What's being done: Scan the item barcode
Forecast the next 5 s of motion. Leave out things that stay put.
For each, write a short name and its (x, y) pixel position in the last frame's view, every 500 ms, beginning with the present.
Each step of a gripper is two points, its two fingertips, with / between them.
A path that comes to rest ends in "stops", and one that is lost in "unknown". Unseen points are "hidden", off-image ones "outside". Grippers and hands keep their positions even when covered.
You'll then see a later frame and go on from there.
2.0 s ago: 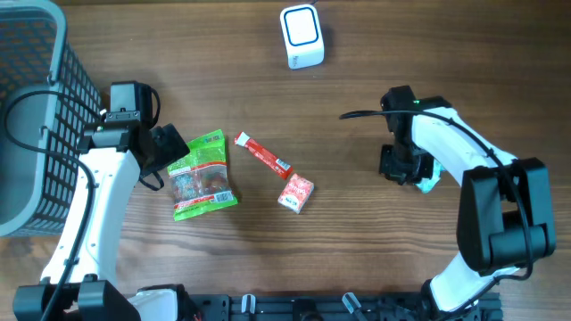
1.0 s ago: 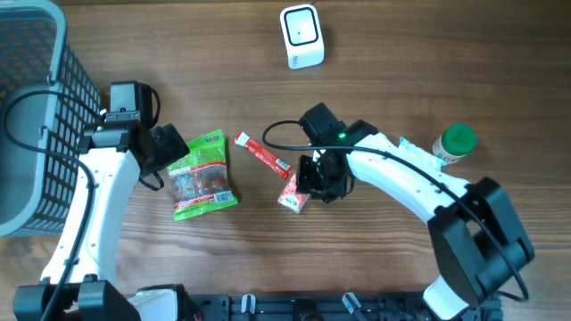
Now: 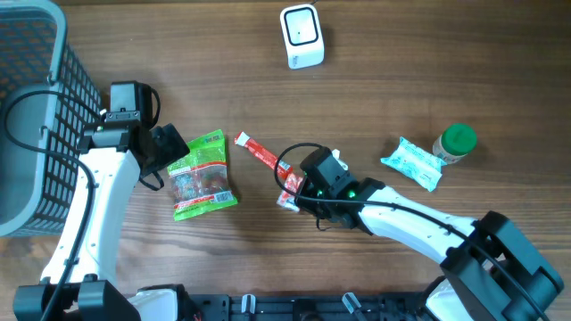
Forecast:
small red and white tissue pack: (294, 193) (309, 168) (320, 149) (324, 133) (328, 119) (335, 117) (337, 109) (333, 95) (343, 135) (377, 163) (385, 133)
robot's right gripper: (298, 197)/(303, 200) (310, 167)/(310, 167) (331, 157)/(331, 156) (338, 134)/(338, 134) (340, 126)/(340, 126) (343, 126)/(343, 126) (351, 121)/(351, 121) (342, 104)/(342, 104) (353, 142)/(354, 142) (386, 169)/(386, 169) (394, 135)/(395, 136)

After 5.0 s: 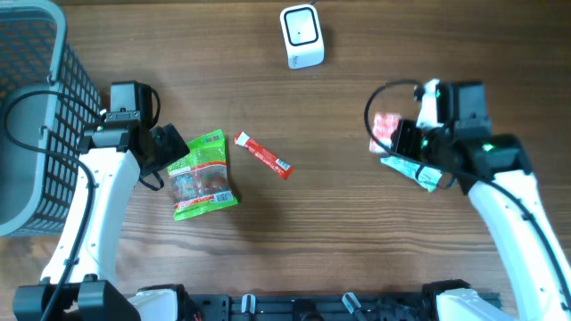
small red and white tissue pack: (385, 133) (373, 103) hidden hidden (403, 25) (411, 137) (418, 195) (419, 204) stops
robot's right gripper: (394, 135)/(395, 136) (360, 58)/(361, 58) (319, 35)/(319, 34) (316, 30)/(317, 30) (413, 40)/(414, 40) (421, 150)/(422, 150) (414, 158)/(442, 161) (320, 126)/(337, 122) (262, 154)/(277, 143) (254, 138)/(264, 130) (275, 183)/(284, 179)

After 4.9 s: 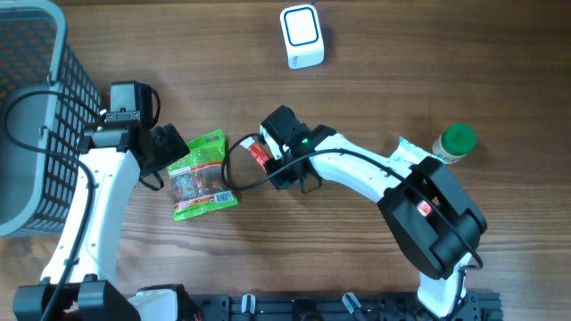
red stick sachet: (265, 162) (263, 175) (263, 175) (266, 177) (279, 182) (287, 186) (288, 189) (290, 194) (291, 198) (291, 200) (295, 204)
robot's right gripper: (273, 179)/(282, 174) (262, 204)/(272, 199) (245, 124)/(247, 124) (251, 150)/(251, 150) (291, 153)/(292, 153) (330, 184)/(331, 184) (304, 143)/(305, 143) (329, 202)/(332, 201) (308, 185)/(314, 180) (302, 202)/(310, 185) (309, 209)/(309, 209)

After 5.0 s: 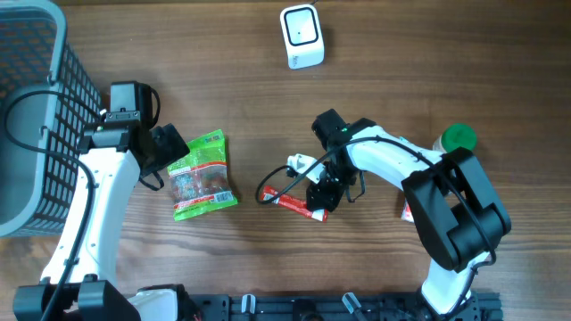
red stick sachet: (295, 204) (286, 175) (277, 163) (299, 156) (333, 117) (338, 65) (327, 28) (322, 26) (319, 30) (319, 21) (320, 27)
robot's right gripper: (309, 209)/(309, 209) (296, 185)/(296, 185) (288, 181)/(288, 181) (311, 183)/(311, 183) (332, 141)/(332, 141) (352, 81)/(352, 80) (326, 50)/(326, 50) (320, 32)/(320, 32) (324, 45)/(324, 45) (327, 34)/(327, 34) (328, 43)/(328, 43)

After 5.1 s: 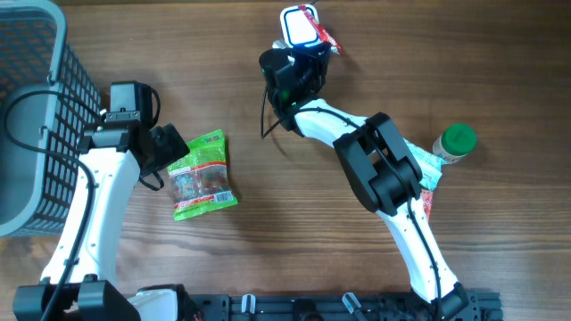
red stick sachet: (320, 29) (327, 26) (298, 45) (317, 45) (327, 59) hidden (409, 161) stops
green snack bag: (201, 176) (201, 176) (201, 176) (201, 176) (201, 176) (201, 176) (201, 176) (201, 176) (201, 176) (219, 172) (288, 157)
robot's right gripper: (327, 43)/(327, 43) (333, 40)/(333, 40) (308, 59)/(308, 59) (322, 60)/(322, 60) (328, 69)/(328, 69) (379, 132)/(379, 132) (397, 177)/(423, 176) (284, 125)/(317, 121) (207, 168)/(240, 158) (237, 173)/(238, 173) (306, 172)/(309, 173)

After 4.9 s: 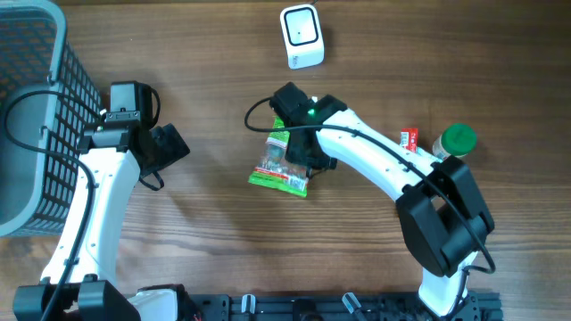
green snack bag: (288, 156) (286, 160) (288, 160) (288, 160) (288, 160) (288, 172) (286, 179) (285, 179) (284, 179) (282, 180) (277, 185)
robot's right gripper: (308, 162)/(310, 163) (303, 182)/(325, 185) (284, 150)/(315, 140) (285, 144)/(312, 124) (296, 149)/(322, 127) (293, 171)/(315, 149) (289, 183)/(314, 167) (280, 177)/(307, 159) (284, 176)/(313, 157) (283, 177)/(311, 154) (276, 188)/(305, 160)

